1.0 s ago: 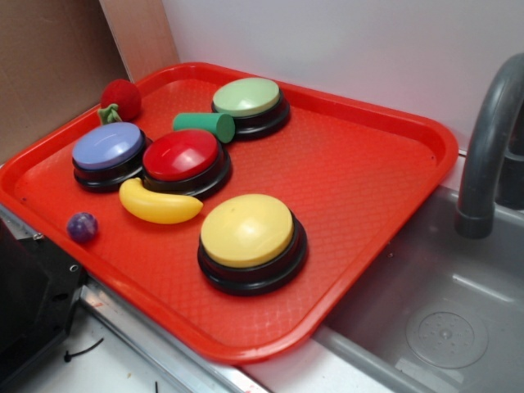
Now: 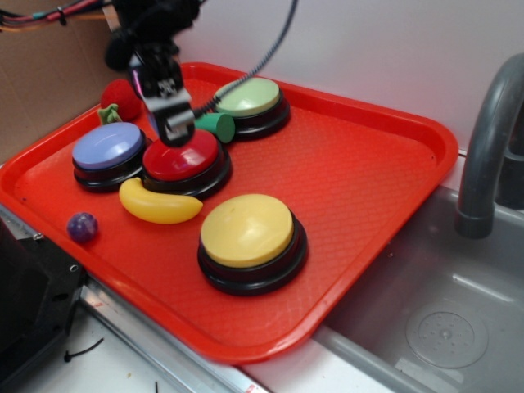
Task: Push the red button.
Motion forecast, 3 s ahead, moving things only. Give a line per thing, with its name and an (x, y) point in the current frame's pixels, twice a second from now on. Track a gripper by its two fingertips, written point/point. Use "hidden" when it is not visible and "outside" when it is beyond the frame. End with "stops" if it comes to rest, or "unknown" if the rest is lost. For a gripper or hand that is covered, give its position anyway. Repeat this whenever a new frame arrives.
robot's right gripper: (152, 112)/(174, 145) (169, 144)/(187, 178) (176, 150)/(195, 187) (162, 108)/(185, 145) (154, 83)/(177, 118) (149, 63)/(173, 95) (149, 44)/(175, 74)

